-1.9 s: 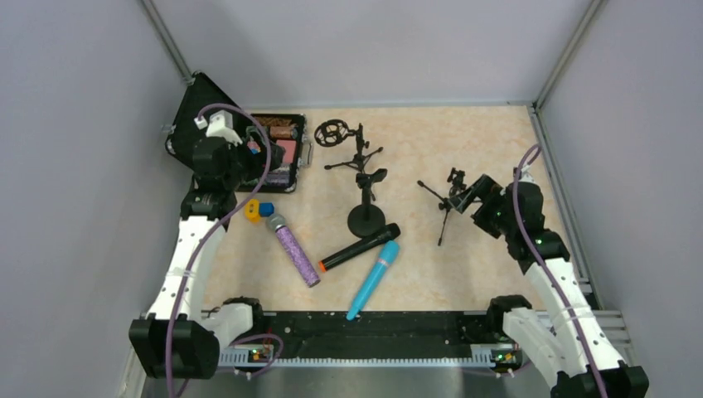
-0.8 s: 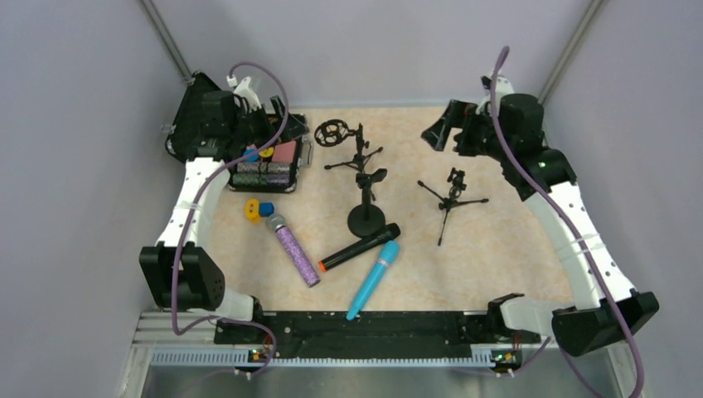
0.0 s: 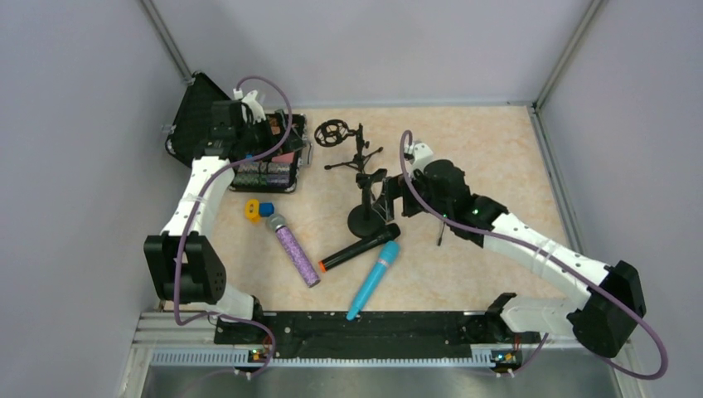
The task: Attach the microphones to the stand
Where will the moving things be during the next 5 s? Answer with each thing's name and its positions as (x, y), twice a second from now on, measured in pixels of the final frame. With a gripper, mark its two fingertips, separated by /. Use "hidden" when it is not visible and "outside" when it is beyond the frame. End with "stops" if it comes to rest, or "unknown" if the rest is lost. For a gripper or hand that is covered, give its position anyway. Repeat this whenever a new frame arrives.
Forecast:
black round-base microphone stand: (367, 207) (367, 207) (367, 207) (367, 207) (376, 202) (387, 196) (399, 184) (401, 160) (403, 144) stops
robot's right gripper: (373, 205)/(400, 193) (367, 209)/(392, 192) (359, 211)/(381, 191) (355, 194)/(371, 182) (367, 182)/(373, 178) (380, 172)/(387, 169) (393, 154)/(401, 151) (391, 121)/(398, 118) (396, 109)/(403, 106) (401, 112)/(413, 109) (399, 118)/(427, 112)

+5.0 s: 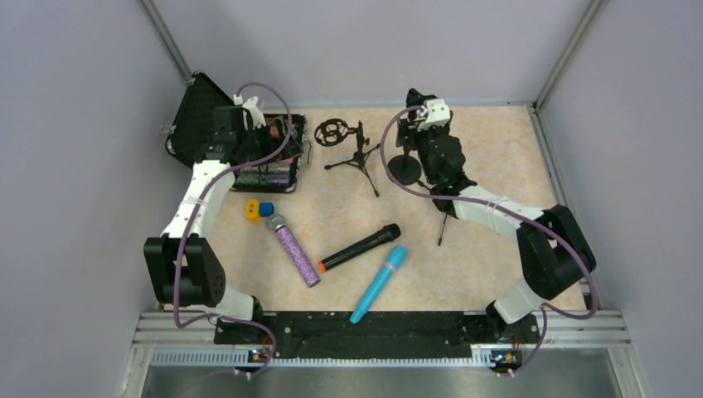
robot's left gripper: (276, 157)/(301, 150) (275, 157)/(300, 150) (275, 156)/(300, 150) (275, 156)/(300, 150) (281, 149)/(304, 144) (315, 125)/(338, 125) (328, 129)/(351, 130) (335, 151)/(357, 153) (346, 143)/(368, 141) (353, 128)/(371, 123) (322, 143)/(339, 132)
robot's right gripper: (400, 118)/(427, 112) (405, 87)/(434, 82) (401, 81)/(419, 78) (400, 121)/(419, 118) (389, 117)/(413, 110) (394, 120)/(420, 113) (398, 135)/(424, 128) (400, 135)/(427, 127) (400, 138)/(428, 130) (398, 143)/(425, 134) (394, 147)/(421, 138)

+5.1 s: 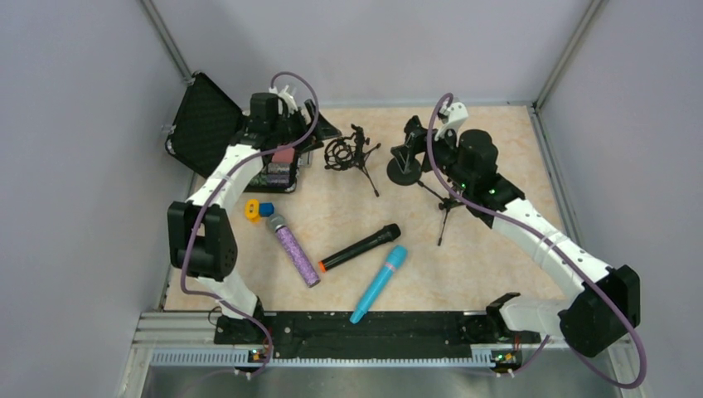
purple glitter microphone: (292, 250) (292, 250) (292, 250) (292, 250) (292, 250) (292, 250) (292, 250) (294, 250) (291, 251) (287, 232) (301, 213)
robot's left gripper: (324, 144)/(340, 133) (335, 159)/(351, 149) (343, 162)/(359, 154) (330, 161)/(351, 153) (290, 171)/(317, 160) (262, 219)/(291, 205) (268, 242)/(293, 230) (278, 244)/(296, 235) (280, 241)/(293, 235) (270, 219)/(284, 213) (291, 180)/(303, 177)
robot's right gripper: (393, 148)/(419, 139) (390, 151)/(417, 141) (388, 153)/(415, 144) (388, 156)/(415, 147) (387, 159)/(414, 150) (385, 167)/(410, 160) (383, 172)/(409, 167) (383, 173)/(408, 169) (382, 175)/(407, 170) stops

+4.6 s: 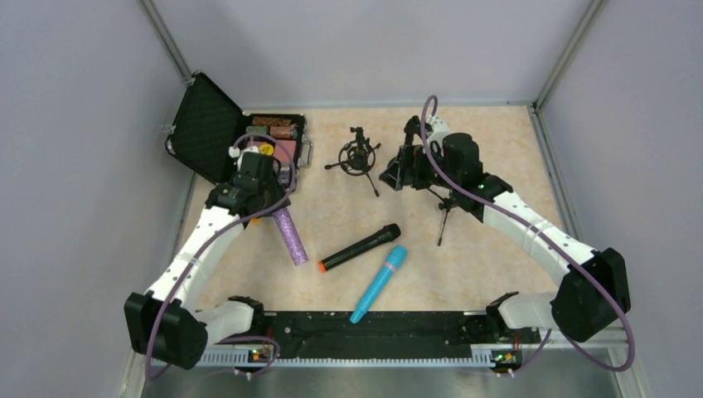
purple glitter microphone: (286, 225) (307, 209) (328, 192) (348, 193) (355, 195) (357, 197) (358, 198) (373, 179) (382, 166) (383, 153) (375, 136)
robot's left gripper: (272, 208)/(286, 201) (298, 170)/(310, 168) (330, 168)/(337, 167) (355, 172)/(360, 170) (361, 175)/(366, 174) (362, 175)/(366, 174) (345, 168)/(359, 163) (316, 174)/(337, 164) (292, 195)/(317, 181) (289, 193)/(315, 181) (291, 186)/(318, 175)
robot's right gripper: (380, 176)/(405, 171) (376, 175)/(398, 168) (369, 182)/(382, 172) (354, 201)/(357, 190) (345, 205)/(345, 199) (344, 203)/(344, 201) (346, 205)/(349, 203) (362, 181)/(368, 176) (369, 173)/(376, 167) (368, 159)/(377, 152) (360, 144)/(369, 135)

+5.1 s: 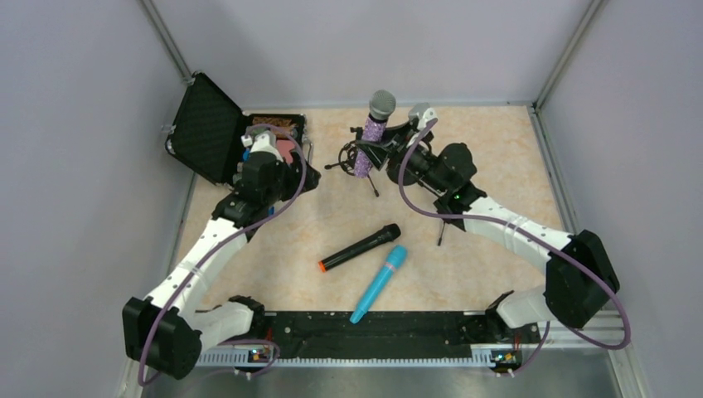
purple glitter microphone: (372, 132) (368, 126) (364, 120) (360, 124) (356, 121) (359, 132) (362, 141) (362, 145) (359, 149) stops
robot's left gripper: (292, 184)/(318, 174) (293, 173)/(319, 167) (299, 176)/(324, 173) (301, 175)/(326, 172) (303, 176)/(327, 173) (303, 179)/(328, 176) (305, 184)/(329, 181) stops
robot's right gripper: (358, 139)/(366, 130) (354, 121)/(364, 112) (350, 124)/(360, 115) (348, 130)/(358, 121) (344, 126)/(353, 117) (348, 139)/(357, 130) (350, 147)/(359, 138) (350, 150)/(359, 140) (346, 156)/(365, 135) (351, 158)/(372, 138) (367, 166)/(381, 154)

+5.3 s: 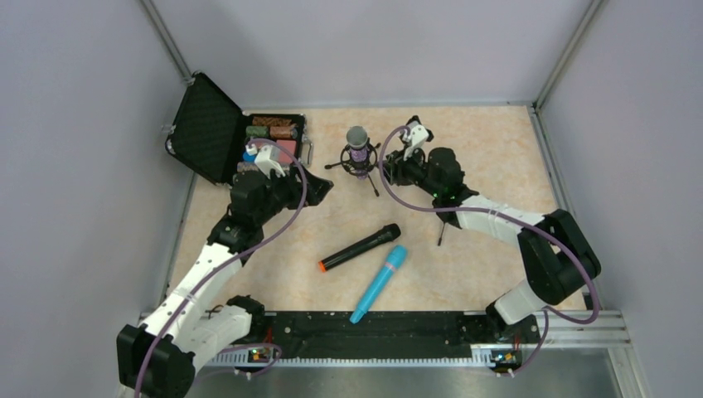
black tripod stand with ring shock mount: (357, 161) (357, 161) (354, 160) (349, 157) (349, 154) (348, 152) (348, 152) (348, 151) (348, 150) (349, 145) (349, 142)
purple glitter microphone: (358, 151) (358, 151) (350, 149) (333, 144) (330, 138) (328, 134) (328, 134) (328, 132) (328, 125) (331, 117) (333, 110)
robot's left gripper: (309, 185)/(331, 182) (309, 186)/(332, 183) (308, 188)/(331, 185) (306, 189)/(329, 186) (305, 189)/(329, 186) (305, 189)/(328, 186) (304, 190)/(327, 187) (304, 190)/(327, 188) (302, 192)/(327, 188) (290, 202)/(318, 195) (290, 203)/(318, 196)
robot's right gripper: (377, 162)/(386, 156) (385, 143)/(386, 143) (367, 151)/(368, 150) (350, 151)/(351, 151) (337, 159)/(339, 158) (341, 151)/(360, 131) (345, 148)/(360, 123) (350, 155)/(365, 131) (342, 145)/(358, 123) (343, 135)/(349, 127) (346, 124)/(354, 118)

